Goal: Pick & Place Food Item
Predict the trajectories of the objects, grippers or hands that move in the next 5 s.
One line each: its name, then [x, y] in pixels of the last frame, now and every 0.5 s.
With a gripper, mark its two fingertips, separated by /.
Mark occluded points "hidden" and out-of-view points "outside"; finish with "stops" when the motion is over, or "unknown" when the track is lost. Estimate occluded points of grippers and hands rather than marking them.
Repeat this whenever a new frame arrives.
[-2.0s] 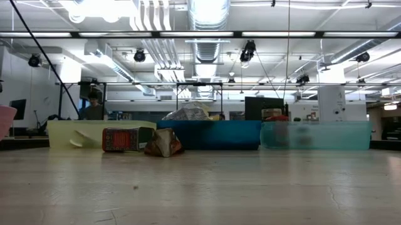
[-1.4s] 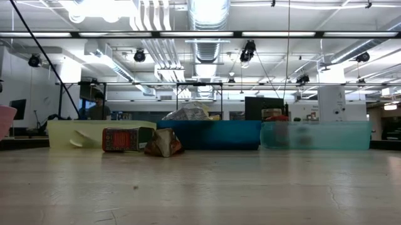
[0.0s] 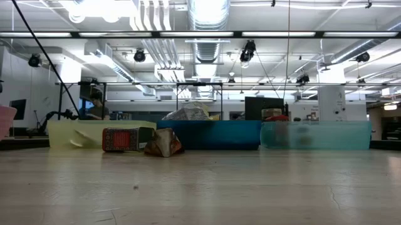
robot's left gripper: outside outside outside outside outside outside [174, 8]/outside stops
robot's right gripper: outside outside outside outside outside outside outside outside/[187, 2] [182, 4]/[185, 8] [179, 3]/[183, 9] [179, 7]/[184, 12]

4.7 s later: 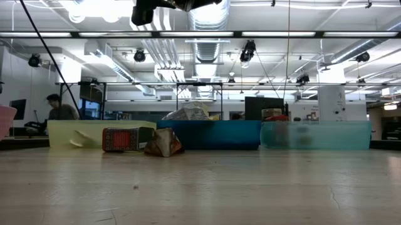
robot's left gripper: [174, 5]/outside [173, 6]/outside [174, 8]/outside [174, 10]/outside [175, 10]/outside outside outside outside outside outside outside
robot's right gripper: [179, 2]/[184, 9] [180, 8]/[183, 11] [178, 6]/[183, 11] [179, 8]/[183, 11] [181, 6]/[184, 10] outside outside outside outside outside outside

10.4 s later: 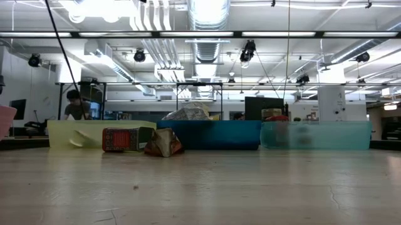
small spice jar: hidden hidden hidden hidden hidden hidden hidden [259, 26] [287, 72] [296, 98] [299, 119]
robot's right gripper: outside outside outside outside outside outside outside [260, 16]/[263, 23] [288, 68]/[295, 72] [291, 101]/[298, 101] [300, 120]/[309, 120]

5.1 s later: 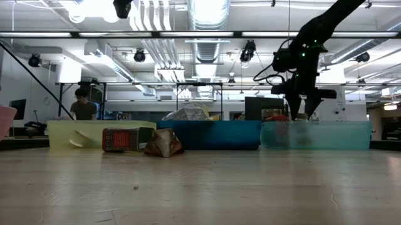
small spice jar: [300, 124] [300, 131] [298, 133] stops
robot's left gripper: outside outside outside outside outside [115, 19]/outside [43, 41]/outside outside outside outside outside
robot's right gripper: [296, 121]/[305, 121] [295, 132]/[304, 132] [290, 134]/[302, 134] [288, 127]/[299, 129] [287, 103]/[299, 106] [275, 75]/[284, 80] [268, 66]/[278, 74] [273, 18]/[277, 38] outside outside outside

